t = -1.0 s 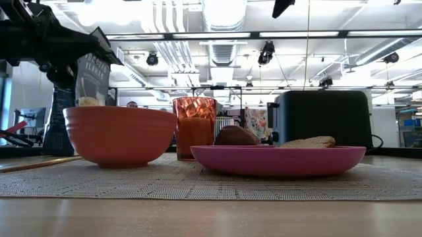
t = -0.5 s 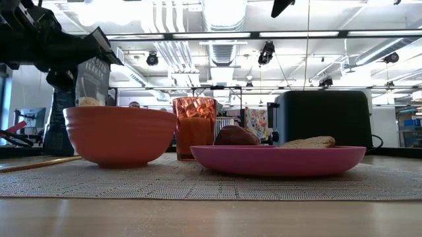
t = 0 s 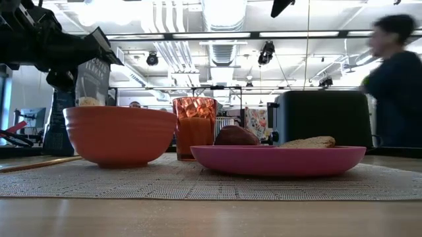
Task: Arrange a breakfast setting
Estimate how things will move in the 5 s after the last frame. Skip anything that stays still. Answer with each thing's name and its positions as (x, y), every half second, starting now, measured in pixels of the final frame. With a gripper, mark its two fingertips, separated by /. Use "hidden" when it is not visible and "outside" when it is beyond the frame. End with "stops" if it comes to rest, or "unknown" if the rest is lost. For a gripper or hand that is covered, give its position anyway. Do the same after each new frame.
robot's right gripper: (273, 16)/(274, 15) (271, 16)/(272, 14) (267, 29)/(268, 30) (258, 66)/(261, 67) (257, 81)/(260, 83) (283, 95)/(286, 97) (306, 93)/(309, 94) (312, 108)/(315, 107) (313, 98)/(316, 97) (320, 63)/(323, 65) (332, 47)/(335, 50)

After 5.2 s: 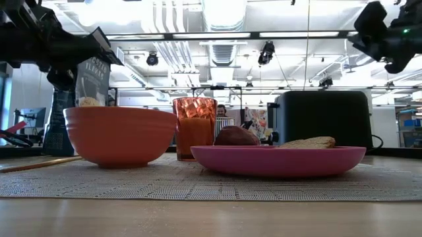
robot's left gripper: (100, 49)/(99, 47) (110, 68)/(111, 67) (108, 72)/(109, 71) stops
robot's right gripper: (341, 44)/(344, 47) (354, 48)/(359, 50) (360, 49)/(365, 51) (360, 49)/(366, 51) (358, 52)/(363, 54) stops

